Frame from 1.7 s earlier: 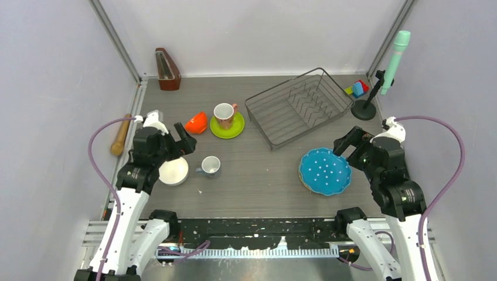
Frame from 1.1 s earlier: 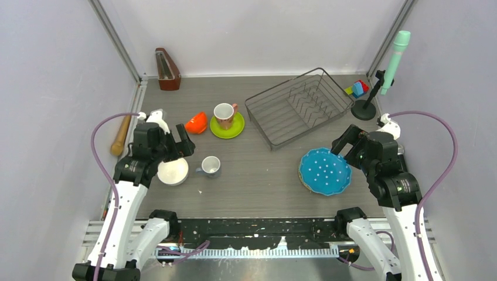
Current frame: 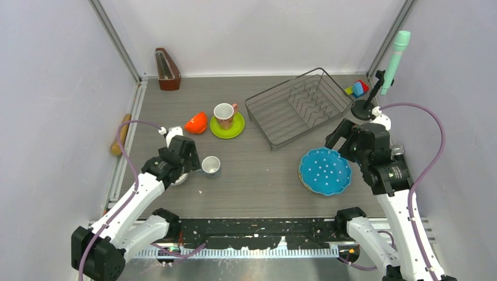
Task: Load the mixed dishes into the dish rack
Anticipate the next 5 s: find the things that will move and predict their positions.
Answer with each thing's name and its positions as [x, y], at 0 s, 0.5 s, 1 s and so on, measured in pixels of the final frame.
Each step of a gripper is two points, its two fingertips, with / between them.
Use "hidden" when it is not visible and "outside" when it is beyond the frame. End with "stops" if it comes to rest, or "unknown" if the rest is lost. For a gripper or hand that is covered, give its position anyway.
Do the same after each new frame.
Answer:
white bowl: [173, 171] [174, 166] [175, 160] [189, 147] [223, 122] [235, 113] [234, 112] [236, 112] [247, 110] [278, 91] [279, 95]
robot's left gripper: [176, 166]/[194, 162] [178, 168]/[190, 164] [181, 164]/[182, 164] [194, 137]/[195, 137] [226, 108]/[226, 108] [232, 102]/[233, 101] [234, 101]/[234, 101] [235, 102]/[235, 101] [235, 107]/[240, 99] [217, 112]/[228, 104] [195, 123]/[210, 117]
robot's right gripper: [328, 137]/[350, 148] [326, 136]/[348, 147] [322, 136]/[343, 147] [294, 129]/[310, 135] [253, 133]/[269, 131] [236, 117]/[254, 113] [229, 119]/[248, 113] [234, 117]/[250, 113] [243, 117]/[260, 112] [266, 96]/[286, 92] [269, 102]/[287, 95]

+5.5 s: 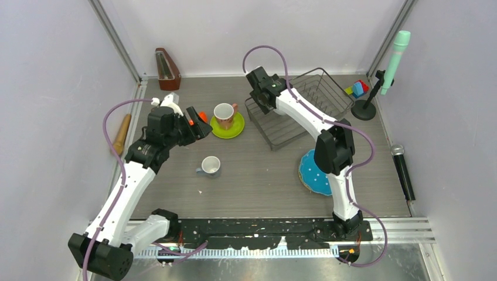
white bowl: [278, 104] [277, 107] [278, 111] [279, 113] [279, 115] [278, 116] [274, 117] [274, 117] [264, 117] stops
robot's left gripper: [196, 133]/[211, 127] [194, 132]/[209, 127] [194, 133]/[209, 128] [194, 133]/[209, 128] [191, 138]/[207, 133] [191, 139]/[207, 134] [191, 139]/[207, 134] [191, 139]/[207, 134] [191, 141]/[207, 136] [191, 156]/[207, 152] [196, 162]/[210, 159]
robot's right gripper: [272, 106]/[286, 96] [271, 111]/[283, 98] [267, 119]/[281, 105] [266, 113]/[283, 102] [274, 100]/[293, 99] [259, 106]/[275, 109] [260, 102]/[274, 107] [275, 105]/[287, 110] [261, 105]/[270, 109] [264, 102]/[280, 109] [282, 106]/[300, 111]

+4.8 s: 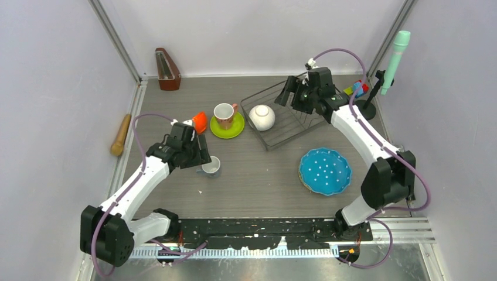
blue polka-dot plate: [325, 172] [325, 172] [325, 172] [325, 172] [326, 174] [328, 174] [324, 173] [320, 172] [318, 173] [305, 176] [299, 141]
robot's left gripper: [195, 163]/[210, 160] [199, 157]/[214, 155] [218, 151]/[233, 152] [222, 153]/[236, 155] [220, 154]/[235, 156] [233, 154]/[247, 157] [278, 157]/[292, 164] [291, 159]/[304, 165] [297, 163]/[298, 164] [285, 165]/[287, 166] [279, 128]/[281, 130]
robot's right gripper: [276, 102]/[293, 107] [309, 123]/[330, 132] [334, 143]/[345, 158] [331, 145]/[335, 160] [324, 153]/[325, 156] [324, 150]/[324, 152] [319, 147]/[319, 149] [316, 146]/[316, 148] [317, 144]/[317, 151] [329, 118]/[335, 140] [328, 111]/[339, 128]

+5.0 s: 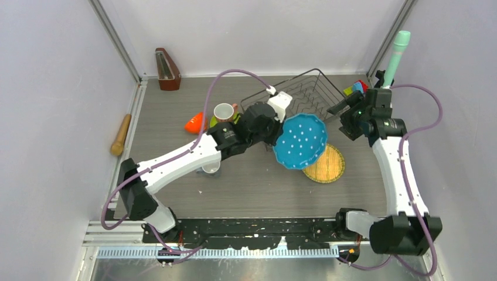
blue polka-dot plate: [300, 141] [279, 116] [273, 101] [276, 88] [282, 86] [282, 90] [281, 89] [282, 88] [283, 88] hidden hidden
wire dish rack: [295, 109] [295, 109] [290, 116] [286, 123] stops
robot's left gripper: [279, 129]/[281, 130] [258, 100]/[260, 101] [253, 90]/[255, 92] [262, 81]/[264, 82] [280, 81]/[282, 83] [278, 83]/[280, 85] [276, 83]/[278, 84] [279, 82]/[280, 84] [283, 84]/[284, 86] [281, 87]/[283, 88] [273, 95]/[275, 97]
robot's right gripper: [328, 111]/[340, 128] [312, 118]/[323, 129] [312, 126]/[312, 126] [306, 128]/[318, 141] [319, 119]/[331, 133] [329, 123]/[340, 137] [330, 124]/[341, 138] stops

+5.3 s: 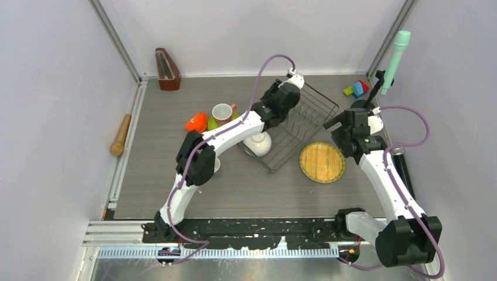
white bowl: [257, 142] [257, 142] [257, 142] [257, 142] [257, 142] [257, 142] [257, 137] [257, 131] stops
robot's left gripper: [266, 92]/[271, 95] [253, 86]/[275, 95] [222, 103]/[247, 108] [226, 153]/[246, 151] [235, 157]/[251, 153] [245, 154]/[260, 149] [247, 148]/[260, 144] [242, 137]/[256, 133] [237, 129]/[256, 125] [233, 126]/[252, 123] [243, 131]/[260, 127]
robot's right gripper: [327, 126]/[340, 145] [313, 132]/[327, 150] [304, 133]/[317, 149] [302, 131]/[316, 147] [302, 132]/[317, 146] [314, 137]/[331, 151] [319, 161]/[336, 177] [319, 169]/[336, 185] [317, 172]/[329, 191] [327, 174]/[328, 175] [336, 167]/[336, 168]

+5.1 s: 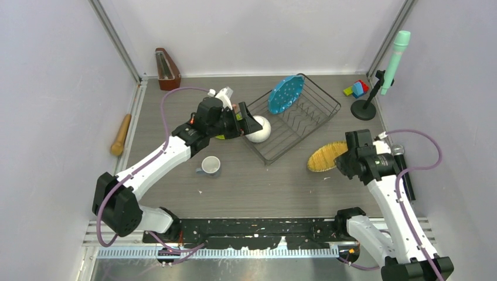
yellow woven plate: [329, 156] [324, 124] [301, 115] [285, 113] [279, 113] [286, 111] [281, 104] hidden hidden hidden [283, 104]
robot's left gripper: [245, 131]/[261, 126] [258, 129]/[271, 122] [251, 120]/[262, 111] [254, 117]/[262, 106] [260, 110]/[261, 110] [272, 102]/[273, 103] [276, 96]/[277, 97] [286, 87]/[287, 88] [289, 92]/[290, 93] [286, 88]/[296, 99] [275, 82]/[292, 97]
robot's right gripper: [338, 164]/[338, 165] [339, 135]/[340, 135] [315, 125]/[316, 125] [304, 122]/[304, 122] [298, 118]/[307, 127] [323, 121]/[340, 134] [330, 121]/[347, 134] [330, 123]/[347, 136] [331, 125]/[349, 137] [332, 125]/[349, 138] [327, 126]/[344, 139]

